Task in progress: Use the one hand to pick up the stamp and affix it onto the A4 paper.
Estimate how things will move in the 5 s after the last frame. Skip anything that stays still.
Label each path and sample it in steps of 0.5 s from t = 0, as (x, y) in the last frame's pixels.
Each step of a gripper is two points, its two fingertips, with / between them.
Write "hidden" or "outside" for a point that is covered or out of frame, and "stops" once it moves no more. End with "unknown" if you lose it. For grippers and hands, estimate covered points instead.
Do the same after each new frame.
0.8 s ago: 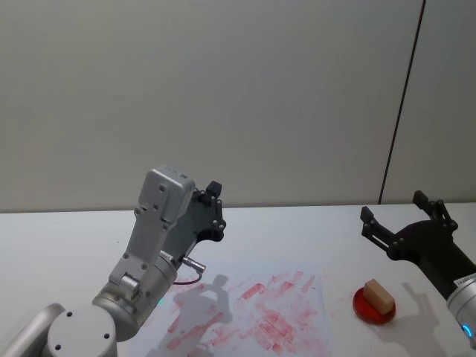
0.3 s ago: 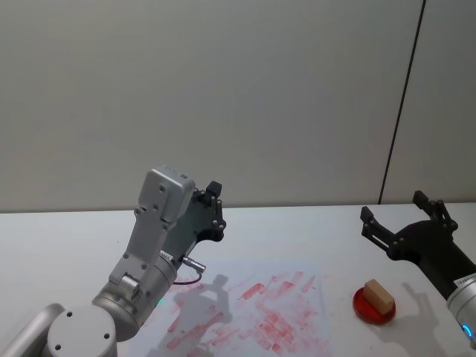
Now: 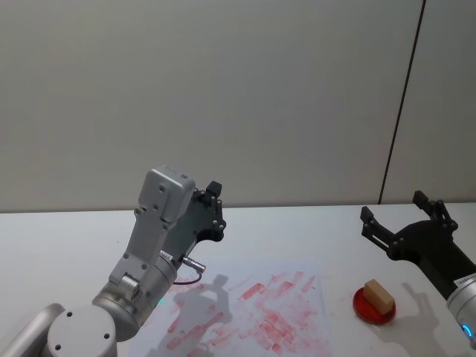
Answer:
wooden block stamp: (379, 297) (379, 297) (379, 297) (379, 297) (379, 297) (379, 297) (380, 296) (382, 294) (382, 287) (383, 284) (381, 292)
robot's right gripper: (365, 209)/(414, 194) (366, 210)/(415, 195) (382, 241)/(430, 227) (374, 273)/(420, 258) (365, 287)/(409, 270) (365, 290)/(402, 275) (374, 287)/(391, 280) (378, 287)/(388, 283) (378, 277)/(388, 273) (381, 275)/(390, 271) (377, 288)/(387, 283)

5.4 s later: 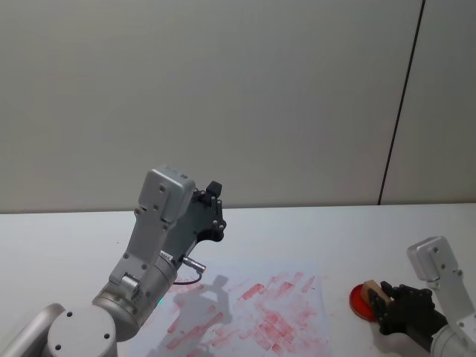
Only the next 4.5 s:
wooden block stamp: (376, 297) (356, 268) (324, 263) (308, 289) (296, 299) (301, 292) (326, 277) (357, 273) (369, 280) (371, 287)
robot's right gripper: (372, 291)/(381, 286) (353, 261)/(362, 256) (321, 257)/(330, 250) (303, 287)/(311, 280) (291, 296)/(298, 288) (295, 292)/(302, 284) (323, 266)/(332, 259) (356, 267)/(365, 261) (368, 273)/(377, 267) (363, 279)/(374, 271)

